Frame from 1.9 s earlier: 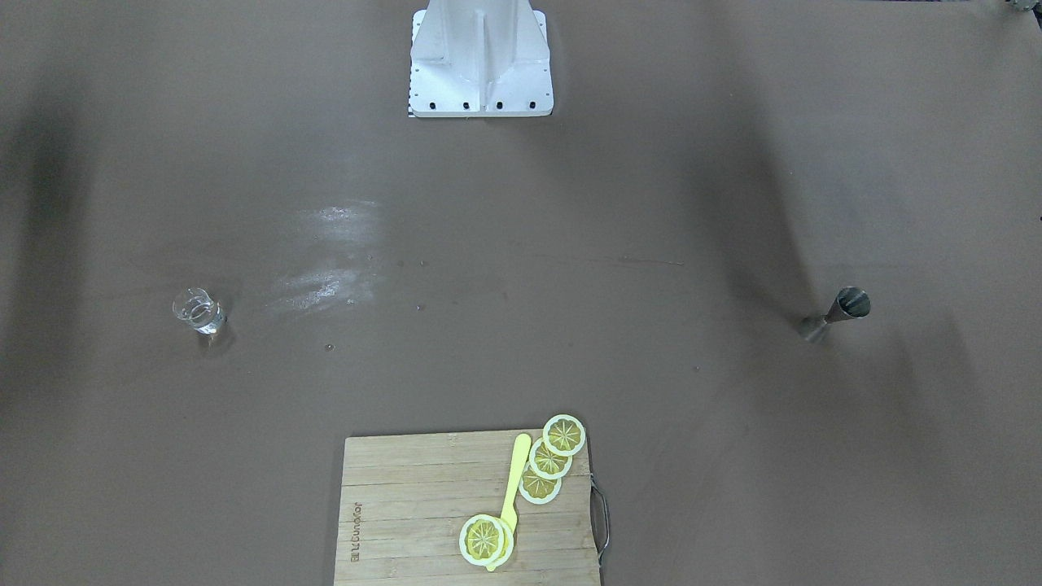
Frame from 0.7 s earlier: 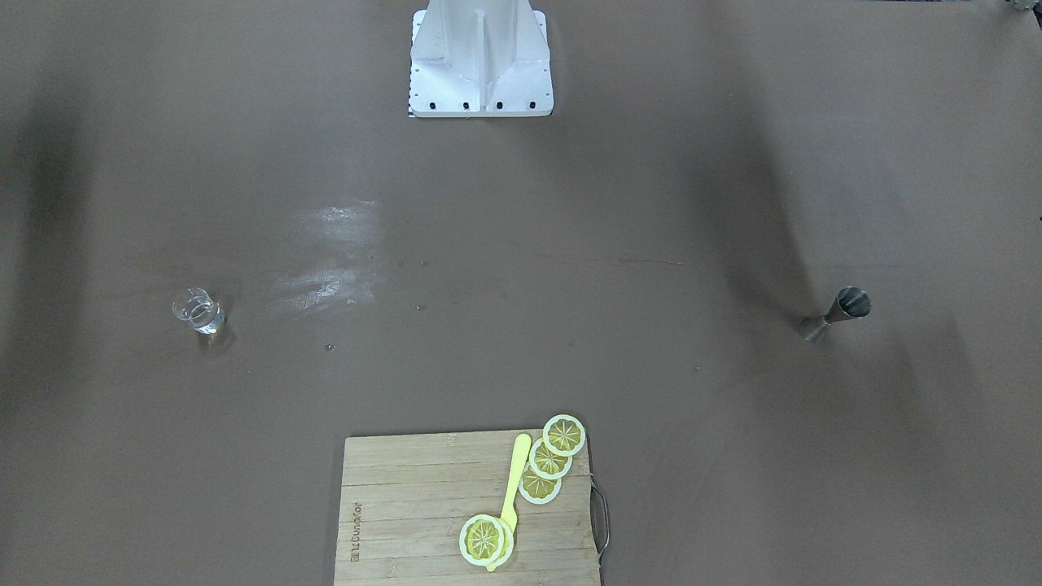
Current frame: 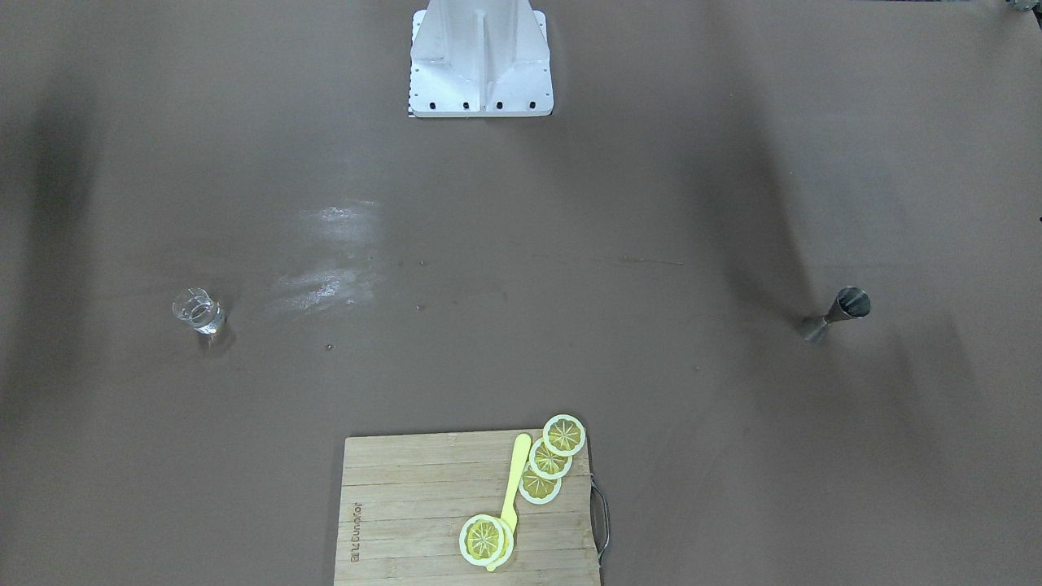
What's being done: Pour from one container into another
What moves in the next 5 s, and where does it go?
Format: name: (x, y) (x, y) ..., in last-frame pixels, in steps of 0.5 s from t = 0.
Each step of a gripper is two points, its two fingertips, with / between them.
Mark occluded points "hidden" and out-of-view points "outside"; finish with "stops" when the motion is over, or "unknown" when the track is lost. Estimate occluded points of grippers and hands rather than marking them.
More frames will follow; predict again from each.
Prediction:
robot's left gripper: outside/(1040, 225) outside/(1040, 227) outside outside/(1036, 241) outside/(1012, 238) (1002, 205)/(964, 228) (987, 201)/(957, 231) (993, 203)/(967, 238) (958, 199)/(929, 233) (917, 207)/(878, 234) (878, 212)/(837, 235)
robot's right gripper: outside outside outside outside outside outside outside (33, 227)/outside (64, 227)/(9, 276) (97, 262)/(54, 317) (110, 267)/(76, 326)

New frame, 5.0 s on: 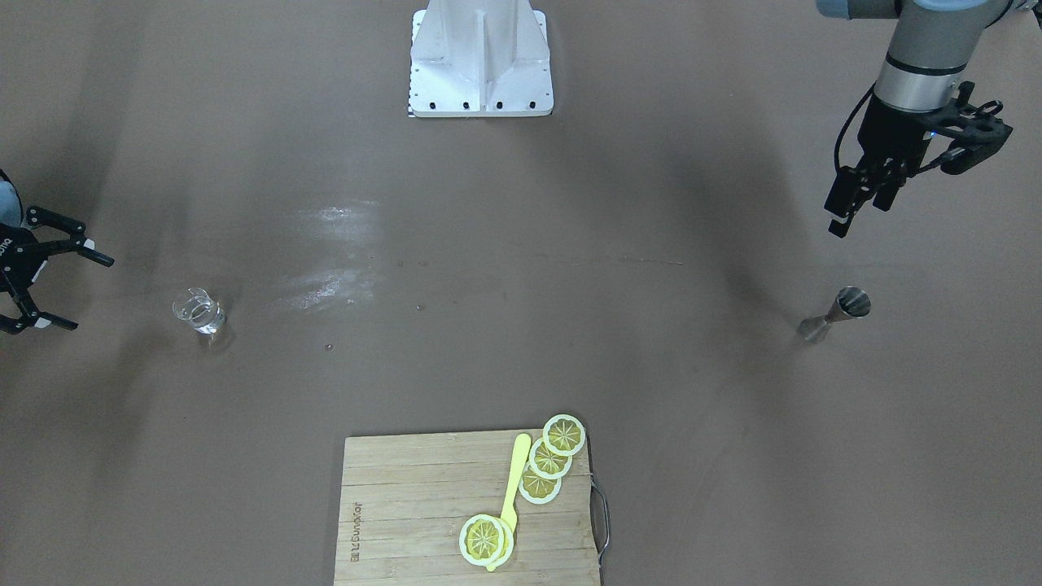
robot's left gripper: (879, 211)/(838, 235) (865, 212)/(820, 234) (852, 214)/(807, 235) (865, 228)/(817, 249) (866, 248)/(816, 267) (851, 259)/(801, 277) (853, 266)/(805, 286) (861, 280)/(812, 301) (863, 294)/(813, 317) (868, 298)/(821, 321) (871, 301)/(824, 325)
robot's right gripper: (111, 267)/(76, 326) (101, 266)/(66, 324) (98, 251)/(68, 310) (100, 245)/(76, 302) (98, 258)/(71, 315) (127, 261)/(106, 315) (155, 271)/(141, 325) (159, 277)/(145, 332) (175, 280)/(162, 334) (193, 284)/(179, 337) (205, 289)/(192, 341)

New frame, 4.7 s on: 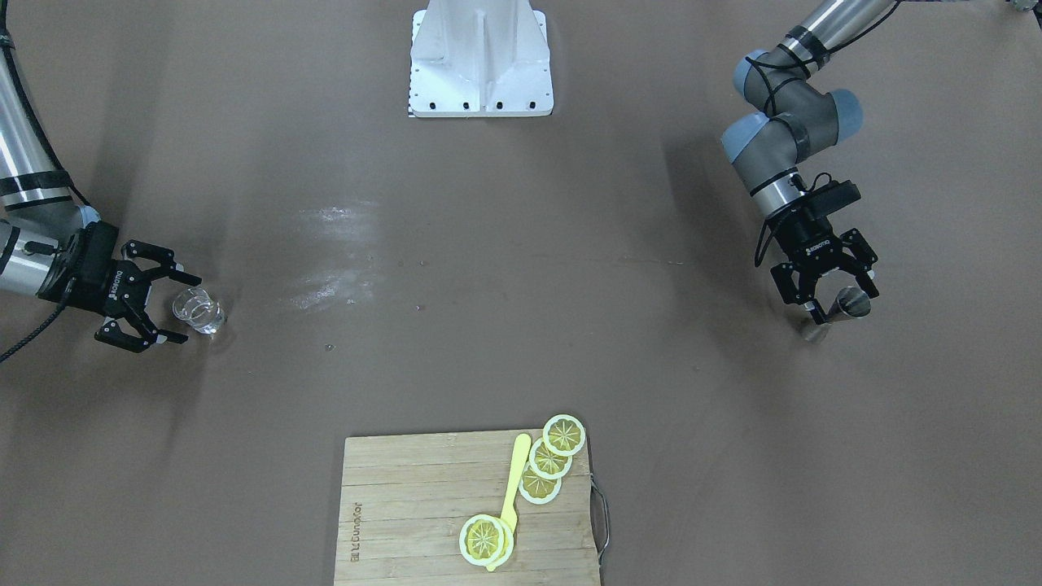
steel double-cone jigger: (835, 316) (835, 316) (835, 316) (835, 316) (836, 316) (839, 314) (852, 311) (813, 311) (769, 311) (663, 304) (578, 295)
robot's left gripper: (870, 299)/(824, 323) (867, 304)/(820, 328) (859, 312)/(820, 332) (852, 319)/(824, 333) (852, 320)/(826, 334) (849, 324)/(832, 333) (858, 324)/(845, 330) (843, 330)/(829, 335) (765, 335)/(750, 337) (647, 330)/(631, 326) (574, 320)/(560, 313)
robot's right gripper: (199, 285)/(186, 338) (206, 290)/(192, 342) (208, 294)/(193, 347) (211, 295)/(194, 349) (214, 295)/(196, 349) (217, 300)/(199, 353) (225, 301)/(207, 353) (227, 301)/(210, 351) (225, 297)/(207, 347) stops

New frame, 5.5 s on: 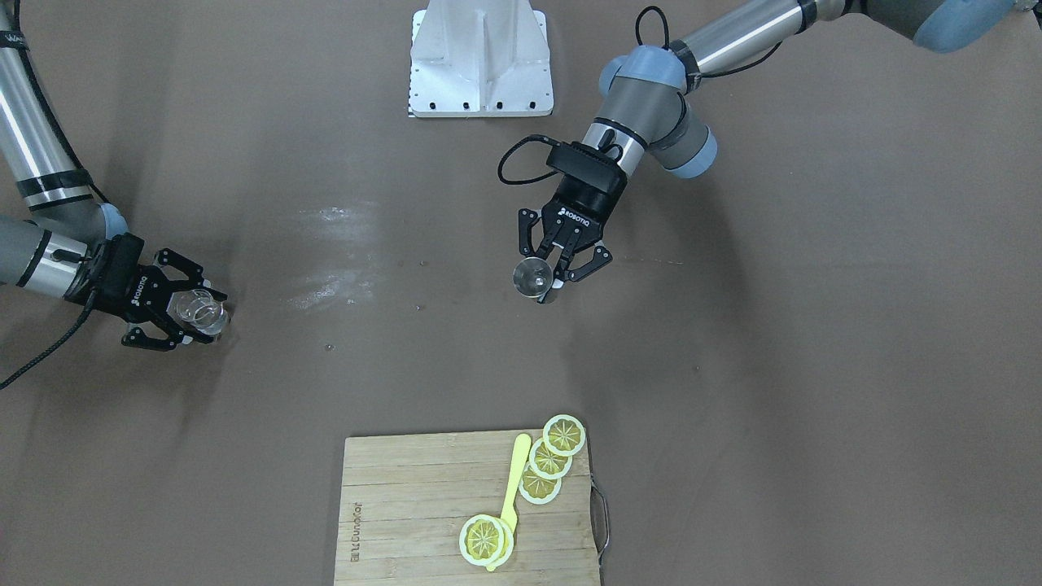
clear glass measuring cup: (202, 313) (203, 313) (203, 313) (197, 310) (186, 305) (178, 299) (180, 282) (189, 255) (217, 224) (254, 199) (281, 185)
steel double-cone jigger: (536, 282) (504, 261) (472, 241) (450, 223) (439, 207) (423, 194) (411, 188) stops
robot's left gripper: (538, 303)/(525, 296) (512, 289)/(500, 281) (476, 264)/(465, 255) (441, 236)/(434, 225) (434, 223)/(427, 213) (418, 218)/(411, 207) (403, 208)/(397, 198) stops
robot's right gripper: (224, 300)/(210, 340) (223, 303)/(211, 337) (223, 304)/(213, 333) (210, 307)/(198, 336) (204, 303)/(194, 333) (204, 297)/(194, 327) (206, 284)/(193, 314) (209, 253)/(197, 283) (236, 233)/(225, 261) (272, 200)/(264, 227) (303, 186)/(295, 215)

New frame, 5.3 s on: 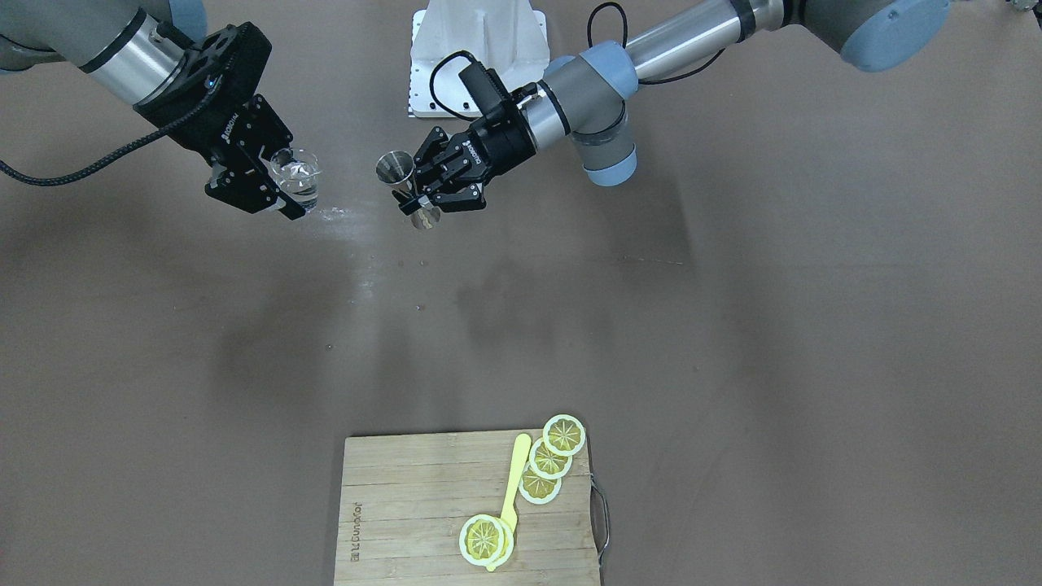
clear glass measuring cup: (295, 177) (299, 177) (308, 179) (319, 181) (325, 174) (331, 167) (337, 160) (346, 153) stops
robot's right gripper: (310, 188)/(302, 217) (313, 189)/(305, 219) (324, 190)/(316, 220) (330, 191)/(322, 221) (335, 189)/(326, 219) (341, 179)/(332, 207) (343, 169)/(334, 197) (350, 164)/(342, 191) (352, 163)/(345, 190) (347, 162)/(339, 189) (342, 159)/(334, 187)

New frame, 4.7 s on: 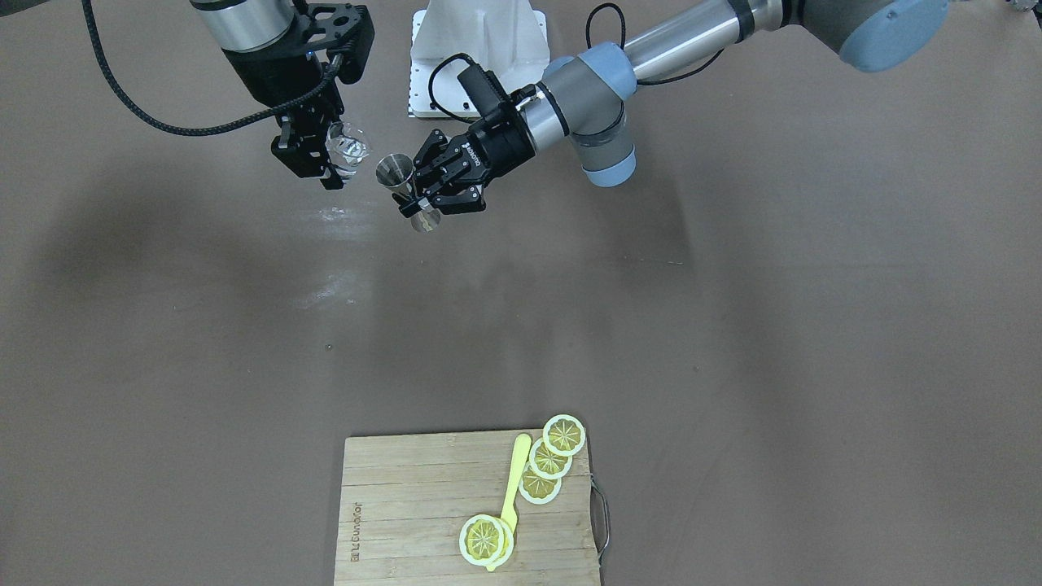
clear glass measuring cup: (347, 151) (346, 153) (346, 154) (345, 154) (347, 151) (348, 148) (348, 145) (349, 142) (359, 129) (363, 118) (339, 125)
robot's right gripper: (346, 161)/(337, 189) (341, 159)/(332, 187) (339, 161)/(329, 189) (343, 165)/(333, 192) (343, 166)/(333, 194) (340, 157)/(329, 184) (337, 151)/(326, 177) (338, 149)/(328, 176) (356, 136)/(346, 163) (353, 128)/(342, 156) (335, 139)/(322, 168)

